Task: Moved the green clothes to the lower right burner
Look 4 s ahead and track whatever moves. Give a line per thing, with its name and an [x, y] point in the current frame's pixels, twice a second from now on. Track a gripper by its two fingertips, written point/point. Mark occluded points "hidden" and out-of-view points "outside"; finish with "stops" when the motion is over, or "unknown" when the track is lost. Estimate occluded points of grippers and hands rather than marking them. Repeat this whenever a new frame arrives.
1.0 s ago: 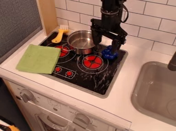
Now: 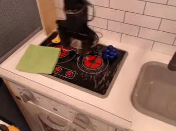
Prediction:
green cloth: [39, 59] [39, 59] [39, 59] [40, 59] [51, 61] [75, 67] [98, 73] [102, 81] [103, 81]
blue toy berries: [110, 53] [110, 53] [110, 53] [110, 53] [111, 53] [113, 53] [115, 53] stops
black robot gripper: [65, 46]/[85, 53] [39, 52]/[58, 56] [26, 54]/[43, 57] [32, 57]/[48, 60] [43, 59]/[59, 63] [67, 64]/[84, 68] [90, 68]/[109, 74] [93, 76]/[112, 81] [96, 69]/[116, 77]

